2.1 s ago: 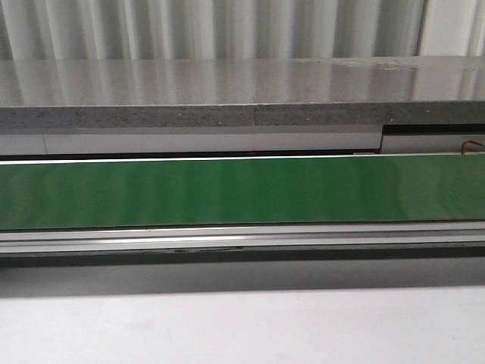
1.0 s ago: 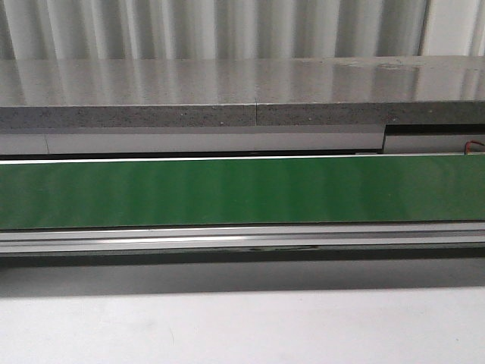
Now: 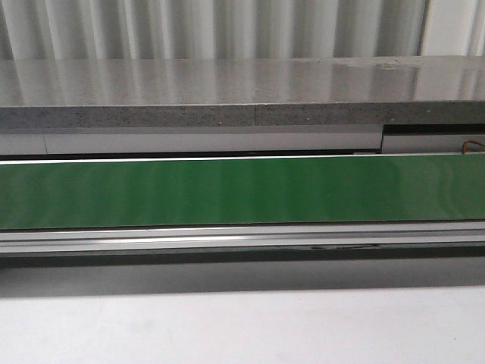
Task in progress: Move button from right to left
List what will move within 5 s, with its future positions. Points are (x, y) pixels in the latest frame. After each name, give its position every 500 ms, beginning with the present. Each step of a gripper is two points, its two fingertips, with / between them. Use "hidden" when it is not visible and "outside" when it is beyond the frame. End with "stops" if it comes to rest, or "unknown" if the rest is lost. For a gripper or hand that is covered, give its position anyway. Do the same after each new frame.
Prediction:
yellow push button with blue base: hidden hidden hidden hidden hidden hidden hidden hidden (481, 150) (470, 169) (446, 172)

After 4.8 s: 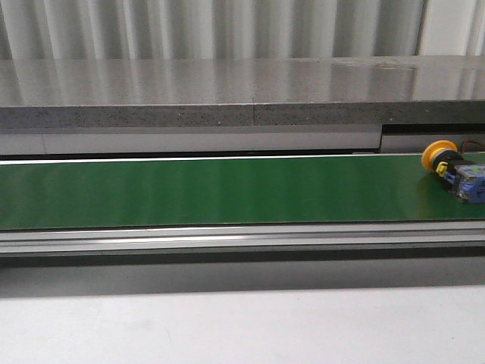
yellow push button with blue base: (456, 172) (430, 173) (403, 174) (376, 175) (344, 175) (316, 176) (288, 176) (258, 177) (229, 177) (202, 178) (173, 178)
robot's left gripper: outside outside outside outside outside outside outside outside outside outside outside/(15, 105)

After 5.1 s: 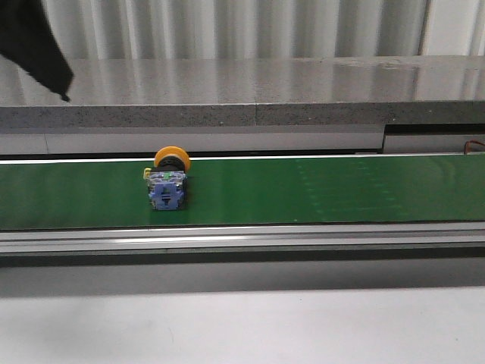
yellow push button with blue base: (167, 178) (139, 179) (118, 179) (90, 157) (58, 124) hidden hidden hidden hidden hidden hidden
robot's left gripper: outside/(55, 109) (94, 153)/(157, 154) (88, 194)/(147, 202) (95, 200)/(125, 206) outside outside outside outside outside outside outside

